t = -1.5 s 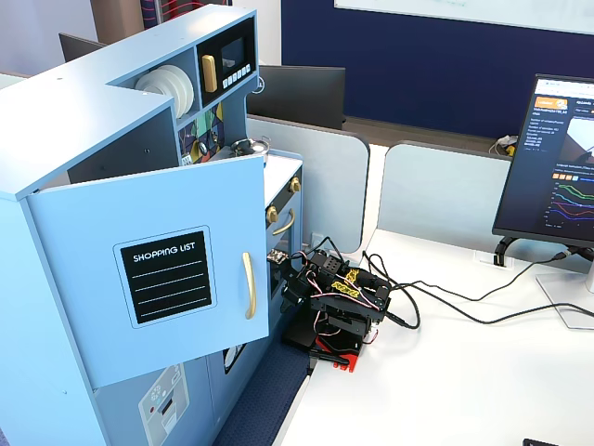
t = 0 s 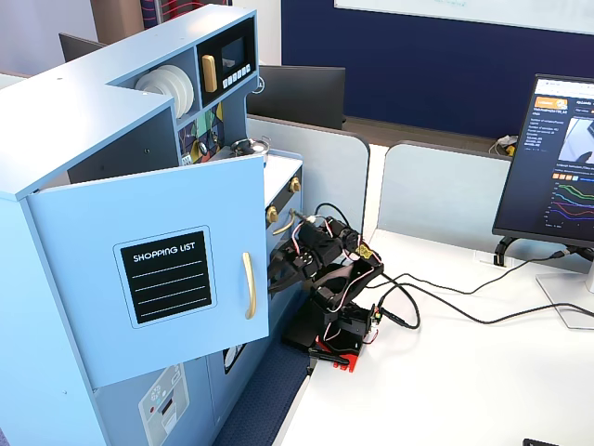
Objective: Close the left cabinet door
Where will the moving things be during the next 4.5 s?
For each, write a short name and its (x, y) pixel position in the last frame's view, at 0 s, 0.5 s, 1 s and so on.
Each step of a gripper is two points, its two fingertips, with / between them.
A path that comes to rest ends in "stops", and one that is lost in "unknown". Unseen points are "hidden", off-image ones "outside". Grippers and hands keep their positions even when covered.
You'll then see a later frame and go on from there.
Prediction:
light blue cabinet door with shopping list: (160, 266) (160, 266) (160, 266) (157, 263) (149, 254) (130, 242) (120, 239) stops
black robot gripper: (259, 287)/(264, 295) (272, 302)/(279, 310) (284, 317)/(294, 326) (269, 315)/(280, 326) (230, 290)/(241, 300) (196, 258)/(201, 270) (181, 256)/(186, 267) (213, 269)/(219, 279) (246, 283)/(251, 291) (265, 292)/(271, 298)

